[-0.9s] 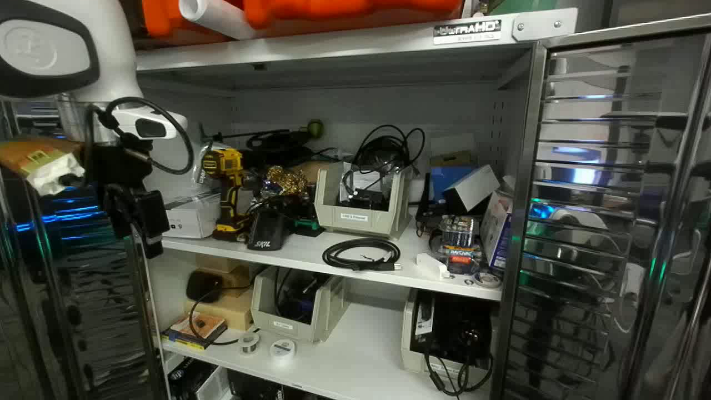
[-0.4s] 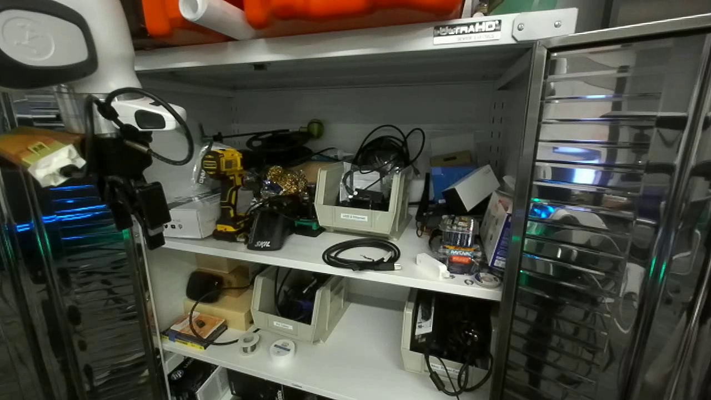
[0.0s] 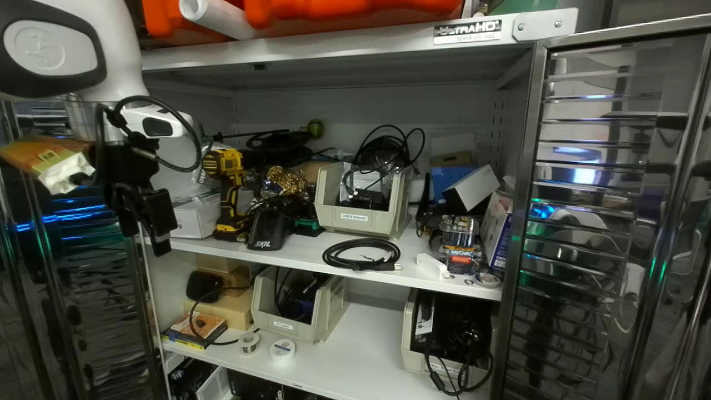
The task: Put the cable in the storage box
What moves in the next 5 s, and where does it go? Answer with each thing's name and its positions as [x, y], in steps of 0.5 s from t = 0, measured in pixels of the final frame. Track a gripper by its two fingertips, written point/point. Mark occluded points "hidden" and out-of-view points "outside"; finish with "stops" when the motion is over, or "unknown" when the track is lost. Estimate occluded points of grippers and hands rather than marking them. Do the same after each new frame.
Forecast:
coiled black cable: [361, 254] [361, 254] [361, 254] [361, 254] [361, 254] [352, 255] [337, 257] [348, 223] [359, 189] [370, 158] [371, 163]
gripper: [165, 252]/[135, 236] [244, 265]/[214, 249] [322, 268]/[294, 248] [357, 264]/[336, 240] [369, 277]/[353, 254] [360, 274]/[353, 263] [342, 275]/[338, 270] [325, 255]/[320, 251] [356, 202]/[350, 199] [375, 168]/[369, 165] [374, 177]/[368, 173]

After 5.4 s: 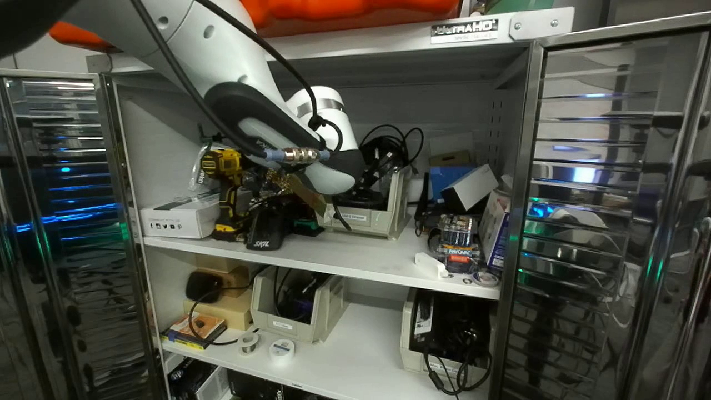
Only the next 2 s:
gripper: [374, 181]/[361, 171] [361, 189]/[338, 172] [326, 264]/[302, 237] [262, 359]/[237, 318] [266, 367]/[239, 323]

